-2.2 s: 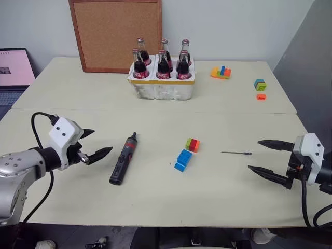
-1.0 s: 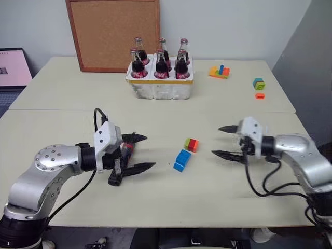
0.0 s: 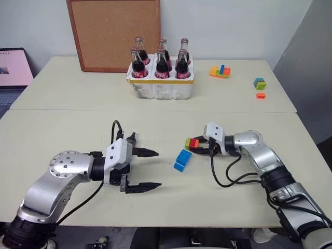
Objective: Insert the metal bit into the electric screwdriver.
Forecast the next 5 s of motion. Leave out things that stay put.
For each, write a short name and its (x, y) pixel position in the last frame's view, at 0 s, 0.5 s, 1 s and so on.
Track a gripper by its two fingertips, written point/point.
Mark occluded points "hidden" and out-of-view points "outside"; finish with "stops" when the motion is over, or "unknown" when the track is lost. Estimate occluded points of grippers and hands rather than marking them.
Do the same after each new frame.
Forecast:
green, red and orange block stack: (192, 144) (245, 133) (285, 128) (288, 133) (290, 135) stops
blue toy block: (183, 160) (183, 160) (183, 160) (183, 160) (183, 160) (183, 160) (181, 161) (180, 161) (197, 158) (247, 159) (289, 160)
left gripper: (159, 155)/(162, 184) (183, 147)/(186, 176) (199, 144)/(201, 173) (188, 144)/(189, 172) (166, 153)/(167, 182) (149, 160)/(150, 189) (153, 159)/(153, 189) (153, 159)/(154, 188) (159, 159)/(159, 187) (189, 155)/(186, 186) (216, 153)/(210, 186)
right gripper: (191, 139)/(189, 149) (242, 131)/(239, 139) (280, 127)/(278, 134) (284, 127)/(282, 131) (231, 138)/(227, 153) (188, 146)/(182, 170) (184, 149)/(177, 165) (183, 151)/(179, 161) (200, 149)/(194, 158) (254, 151)/(245, 157) (299, 154)/(287, 157)

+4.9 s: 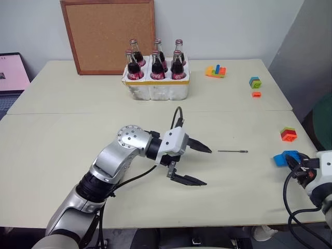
black electric screwdriver: hidden hidden hidden (122, 160) (122, 160) (122, 160) (135, 150) (155, 135) (175, 119) (173, 122) (167, 128)
blue toy block: (287, 159) hidden hidden hidden (292, 164) (292, 164) hidden hidden hidden hidden (296, 167)
left gripper: (212, 152)/(207, 184) (189, 138)/(190, 165) (156, 119)/(166, 139) (122, 116)/(138, 129) (126, 129)/(138, 138) (131, 137)/(139, 146) (141, 130)/(149, 138) (161, 115)/(169, 122) (181, 101)/(188, 107) (175, 105)/(184, 112) (164, 113)/(174, 120)
right gripper: (297, 153)/(286, 156) (278, 145)/(265, 154) (253, 134)/(238, 152) (217, 127)/(209, 153) (197, 135)/(192, 164) (189, 141)/(185, 171) (193, 139)/(187, 168) (201, 134)/(193, 162) (209, 129)/(198, 156) (215, 120)/(203, 147) (226, 126)/(217, 152)

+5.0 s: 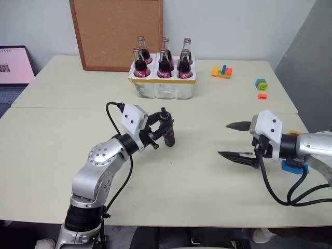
black electric screwdriver: (167, 128) (174, 129) (177, 130) (177, 130) (185, 121) (178, 125) (181, 129) (183, 134) (183, 134) stops
metal screwdriver bit: (237, 153) (237, 153) (237, 153) (238, 155) (218, 129) (206, 101) (201, 85) (196, 83) (189, 88) (185, 92) (183, 94)
left gripper: (164, 113)/(174, 120) (174, 114)/(184, 122) (178, 115)/(187, 123) (179, 115)/(188, 123) (186, 104)/(195, 113) (178, 108)/(187, 116) (181, 112)/(191, 121) (186, 118)/(193, 129) (185, 117)/(193, 128) (184, 117)/(191, 128) (182, 117)/(190, 128)
right gripper: (226, 126)/(217, 152) (237, 142)/(236, 164) (237, 147)/(237, 162) (236, 151)/(234, 155) (217, 127)/(216, 129) (205, 99)/(204, 102) (200, 85)/(198, 87) (196, 83)/(194, 85) (188, 88)/(186, 90) (185, 92)/(183, 94) (183, 94)/(181, 97)

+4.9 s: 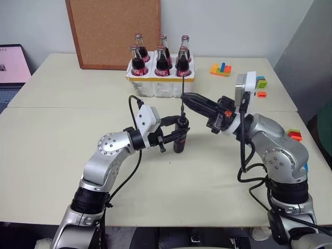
black electric screwdriver: (181, 133) (181, 133) (181, 133) (181, 133) (181, 133) (181, 133) (181, 133) (181, 133) (157, 112) (167, 126) (169, 125)
metal screwdriver bit: (183, 94) (184, 94) (185, 95) (185, 97) (184, 99) (185, 100) (185, 100) (186, 100) (190, 108) (201, 136) (203, 135)
left gripper: (182, 117)/(190, 128) (182, 117)/(190, 128) (182, 117)/(190, 128) (182, 117)/(190, 128) (182, 117)/(190, 128) (182, 117)/(190, 129) (182, 117)/(190, 129) (182, 117)/(190, 129) (164, 108)/(164, 118) (175, 123)/(172, 133) (177, 119)/(174, 136)
right gripper: (183, 94)/(181, 97) (184, 94)/(182, 97) (185, 95)/(183, 97) (184, 97)/(182, 99) (184, 99)/(182, 102) (184, 105)/(182, 109) (184, 107)/(179, 118) (195, 94)/(183, 114) (244, 97)/(230, 117) (222, 130)/(216, 153) (223, 125)/(215, 148)

